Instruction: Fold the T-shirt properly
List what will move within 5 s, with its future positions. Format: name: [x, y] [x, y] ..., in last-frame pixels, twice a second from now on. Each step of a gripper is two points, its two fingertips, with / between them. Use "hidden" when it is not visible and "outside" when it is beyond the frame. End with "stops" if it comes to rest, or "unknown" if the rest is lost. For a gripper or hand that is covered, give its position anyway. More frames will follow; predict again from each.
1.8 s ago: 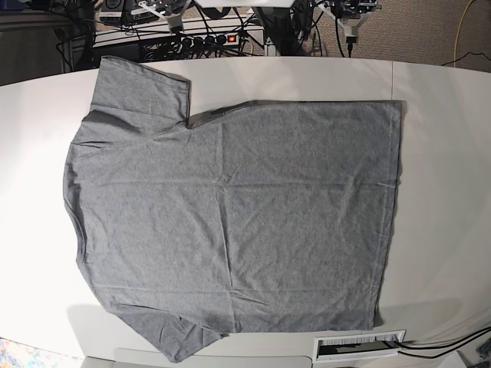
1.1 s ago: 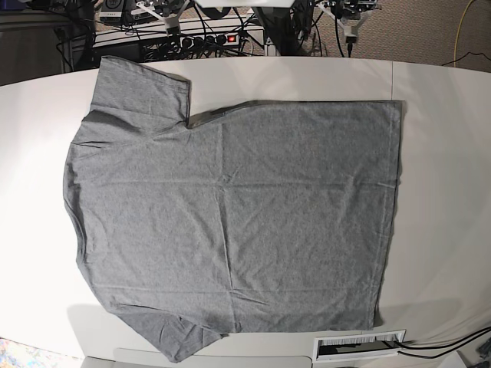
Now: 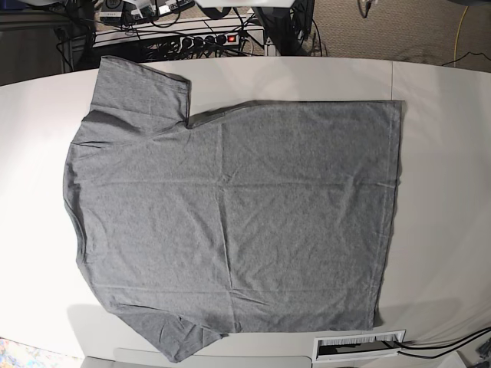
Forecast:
robot's left gripper: outside outside outside [375, 29]/[374, 29] [378, 78]/[377, 77] [370, 92]/[363, 80] [381, 118]/[374, 104] [379, 115]/[378, 113] [382, 98]/[382, 96] stops
robot's right gripper: outside [109, 5]/[109, 5] [98, 19]/[97, 19] [81, 59]/[80, 59] [89, 82]/[89, 82] [110, 71]/[110, 72] [120, 80]/[116, 89] [118, 80]/[113, 89] [129, 59]/[118, 80] [129, 52]/[119, 72] [117, 64]/[117, 66]

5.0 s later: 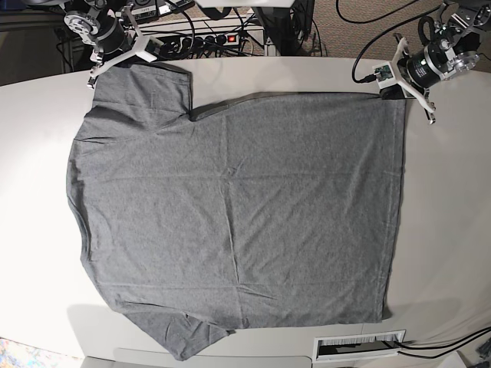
grey T-shirt: [232, 207] [241, 183] [253, 167] [259, 182] [260, 194] [261, 197] [261, 200] [261, 201] [261, 201] [260, 201] [254, 198]
robot's left gripper: [381, 95]/[381, 94] [391, 68]/[391, 67] [403, 54]/[403, 53] [424, 106]/[423, 104] [427, 162]/[426, 161] [437, 172]/[436, 171] [433, 190]/[432, 189] [432, 186]/[425, 179] [405, 152]/[404, 150] [405, 151]/[404, 151] [412, 143]/[411, 142]
robot's right gripper: [117, 64]/[117, 66] [117, 39]/[116, 40] [101, 47]/[100, 48] [77, 104]/[76, 105] [85, 142]/[84, 143] [98, 176]/[97, 178] [98, 203]/[97, 203] [102, 205]/[93, 212] [104, 179]/[96, 185] [131, 141]/[130, 141] [107, 146]/[106, 146]

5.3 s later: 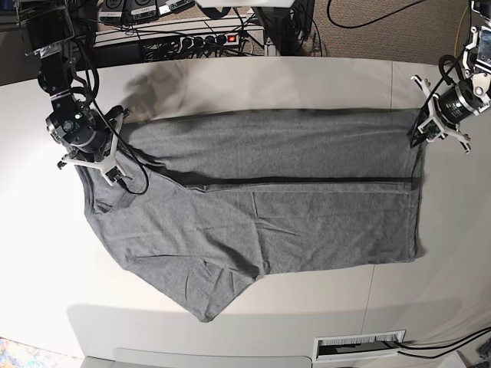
grey T-shirt: [249, 195] [255, 177] [262, 160] [262, 153] stops
robot's left gripper: [410, 137]/[410, 136] [425, 110]/[424, 109] [430, 89]/[430, 88] [433, 93]/[433, 92] [450, 169]/[449, 168] [472, 192]/[471, 191] [443, 228]/[434, 224] [440, 236]/[430, 232] [434, 228]/[423, 223] [427, 224]/[425, 223] [429, 233]/[428, 232]
robot's right gripper: [106, 137]/[106, 137] [119, 111]/[119, 111] [126, 88]/[125, 88] [124, 82]/[124, 82] [96, 143]/[95, 143] [102, 185]/[101, 185] [114, 215]/[104, 221] [109, 221]/[99, 227] [109, 221]/[99, 226] [101, 227]/[90, 232] [113, 253]/[98, 259]

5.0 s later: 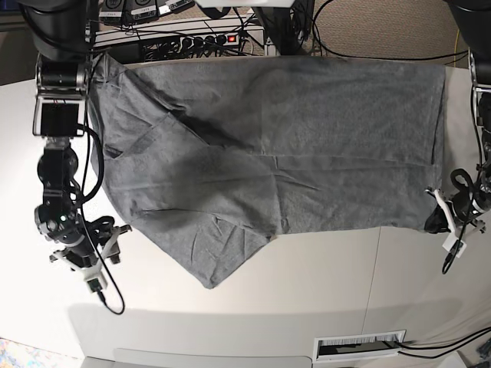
grey T-shirt: [262, 151] [262, 151] [262, 151] [263, 152] [268, 158] [272, 157] [270, 139] [264, 128] [252, 121] [235, 117] [227, 117]
robot's left gripper: [429, 233]/[428, 232] [432, 235]/[430, 234] [432, 235]/[430, 234] [432, 235]/[430, 234] [452, 244]/[450, 244] [459, 237]/[458, 236] [465, 203]/[464, 203] [470, 167]/[470, 166] [461, 125]/[460, 124] [459, 126]/[450, 122] [427, 132]/[419, 127]
robot's right gripper: [113, 253]/[98, 259] [141, 239]/[127, 244] [143, 230]/[129, 236] [140, 224]/[139, 224] [139, 240]/[139, 240] [139, 227]/[139, 227] [119, 181]/[119, 181] [104, 158]/[103, 159] [103, 142]/[103, 142] [92, 146]/[77, 156] [106, 165]/[90, 174]

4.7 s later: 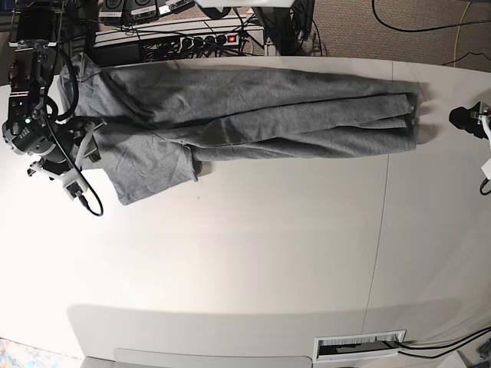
grey T-shirt: [227, 117] [227, 117] [228, 117] [230, 119] [238, 125] [241, 126] [241, 126] [241, 125] [242, 123] stops
robot's left gripper: [459, 126]/[450, 122] [397, 133]/[393, 129] [361, 142]/[360, 141] [371, 146]/[371, 145] [389, 155]/[388, 154] stops
robot's right gripper: [94, 151]/[78, 161] [102, 163]/[85, 172] [99, 157]/[83, 167] [95, 158]/[79, 168] [95, 182]/[78, 190] [127, 201]/[112, 204] [142, 185]/[127, 190] [146, 177]/[145, 177] [157, 148]/[156, 148] [114, 106]/[113, 106] [95, 107]/[94, 107]

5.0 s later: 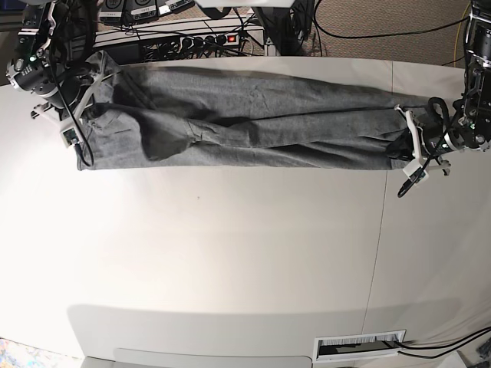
grey T-shirt: [242, 120] [242, 120] [242, 122] [245, 129] [247, 134] [247, 134] [247, 134] [247, 134] [246, 134] [240, 135] [223, 136]
robot's left gripper: [390, 155]/[389, 154] [388, 156]/[388, 155] [386, 158]/[386, 157] [396, 165]/[390, 159] [435, 166]/[423, 161] [441, 144]/[428, 139] [438, 141]/[427, 140] [428, 135]/[418, 136] [414, 135]/[407, 135] [399, 152]/[398, 152] [339, 161]/[338, 160]
robot's right gripper: [95, 107]/[94, 107] [110, 132]/[100, 137] [168, 120]/[168, 120] [171, 136]/[171, 137] stops

